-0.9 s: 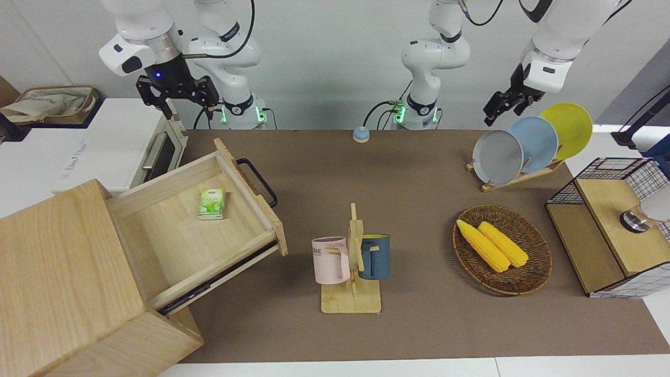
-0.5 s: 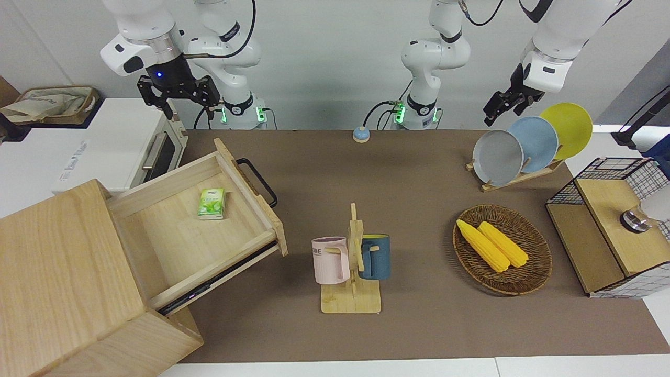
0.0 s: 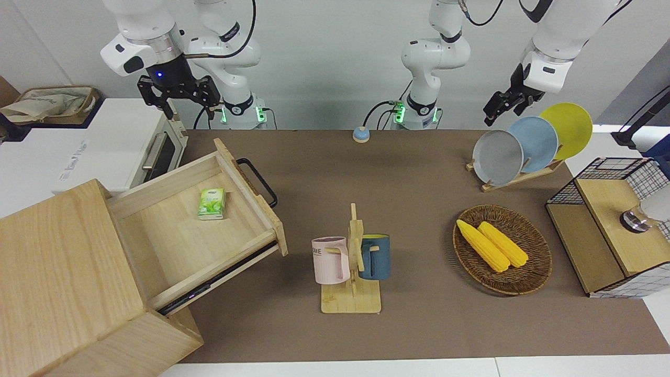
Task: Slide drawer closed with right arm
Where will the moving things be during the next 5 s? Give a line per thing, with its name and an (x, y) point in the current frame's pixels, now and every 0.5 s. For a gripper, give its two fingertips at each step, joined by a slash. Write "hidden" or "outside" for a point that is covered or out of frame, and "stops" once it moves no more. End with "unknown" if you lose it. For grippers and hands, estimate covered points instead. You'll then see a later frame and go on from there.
wooden drawer with black handle: (193, 224) (193, 224) (193, 224) (193, 224) (193, 224) (193, 224) (193, 224) (193, 224) (191, 225) (184, 229) (169, 237)
small green box: (211, 203) (211, 203) (211, 203) (211, 203) (211, 203) (211, 203) (211, 203) (211, 203) (209, 204) (202, 208) (187, 216)
left gripper: (171, 117)/(211, 115) (185, 120)/(207, 118) (229, 116)/(238, 115) (269, 121)/(274, 120) (297, 133)/(301, 132) (305, 148)/(309, 146) (298, 166)/(303, 163) (285, 181)/(290, 178) (273, 188)/(278, 185) (264, 194)/(269, 190) (248, 199)/(253, 196)

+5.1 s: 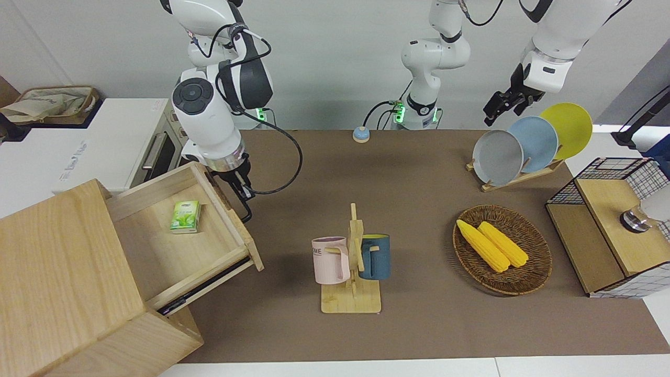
wooden drawer with black handle: (167, 238) (155, 245) (139, 253) (117, 266) (105, 272) (91, 280) (82, 285) stops
small green box: (185, 217) (173, 223) (157, 230) (134, 243) (123, 249) (115, 252) hidden hidden hidden hidden hidden
left gripper: (246, 200)/(251, 197) (232, 205)/(238, 201) (216, 209)/(221, 206) (190, 213)/(196, 210) (177, 214)/(183, 211) (162, 215)/(167, 212) (151, 215)/(156, 212) (154, 215)/(160, 212) (163, 203)/(169, 200) (172, 182)/(179, 179) (182, 161)/(188, 158)

